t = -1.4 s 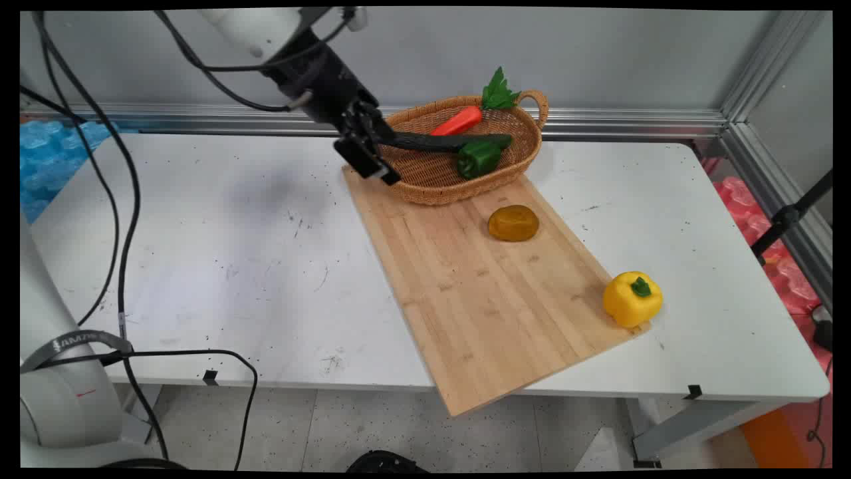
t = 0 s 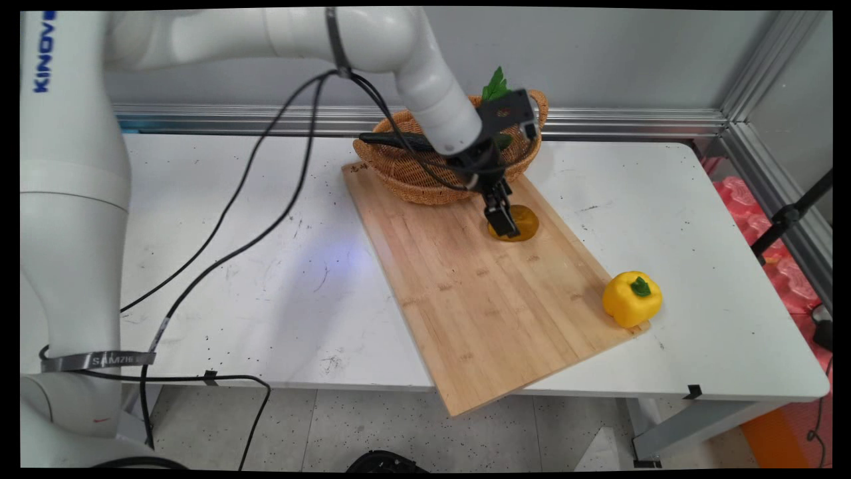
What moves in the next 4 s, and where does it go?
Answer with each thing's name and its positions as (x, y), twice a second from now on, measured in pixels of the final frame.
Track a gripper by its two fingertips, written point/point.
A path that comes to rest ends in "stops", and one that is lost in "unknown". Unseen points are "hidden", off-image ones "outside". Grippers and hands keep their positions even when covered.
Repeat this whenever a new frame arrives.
yellow-brown potato: (513, 224) (513, 224) (511, 214) (502, 196) (470, 153) (434, 118) (415, 117) (417, 142) (422, 167)
robot gripper: (511, 236)/(501, 194) (521, 246)/(509, 206) (521, 234)/(510, 202) (513, 212)/(504, 186) (485, 166)/(475, 142) (451, 128)/(441, 106) (435, 125)/(424, 105) (437, 152)/(426, 130) (439, 177)/(428, 154)

